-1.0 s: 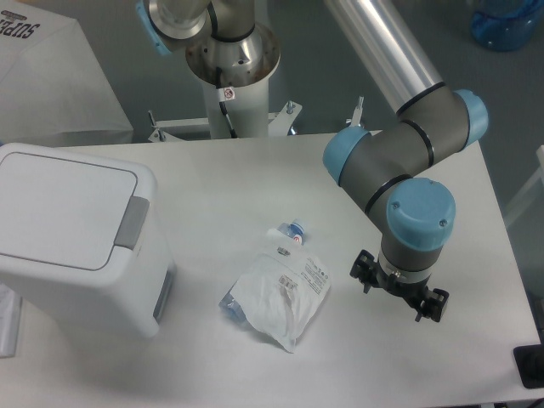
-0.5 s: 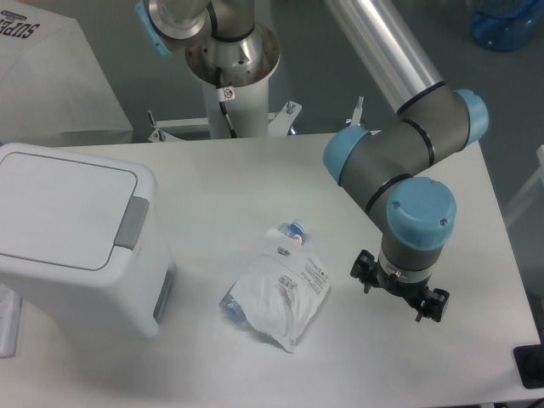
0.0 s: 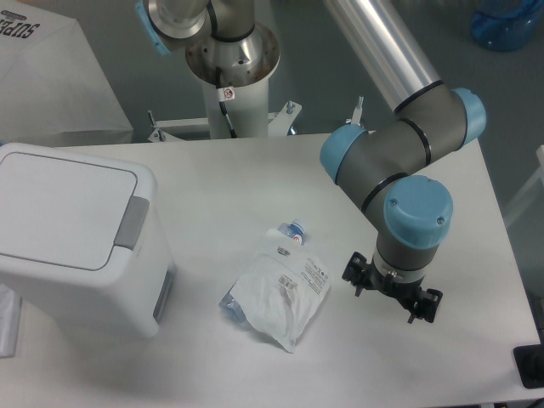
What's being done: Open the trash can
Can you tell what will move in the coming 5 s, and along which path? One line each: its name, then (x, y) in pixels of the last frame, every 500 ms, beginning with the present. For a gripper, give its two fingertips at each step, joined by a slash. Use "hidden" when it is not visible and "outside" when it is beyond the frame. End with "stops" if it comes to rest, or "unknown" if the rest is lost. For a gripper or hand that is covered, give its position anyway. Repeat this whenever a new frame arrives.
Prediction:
white trash can lid: (61, 210) (61, 210) (61, 210) (61, 210) (61, 210) (61, 210) (7, 164) (7, 172) stops
gripper: (413, 316)/(365, 292) (376, 330)/(323, 317) (338, 333)/(286, 320) (281, 292)/(225, 268) (208, 259)/(152, 226) (190, 262)/(136, 229) (190, 264)/(137, 231) (204, 264)/(149, 231) (281, 282)/(223, 254) (381, 317)/(322, 296) (432, 316)/(375, 302)

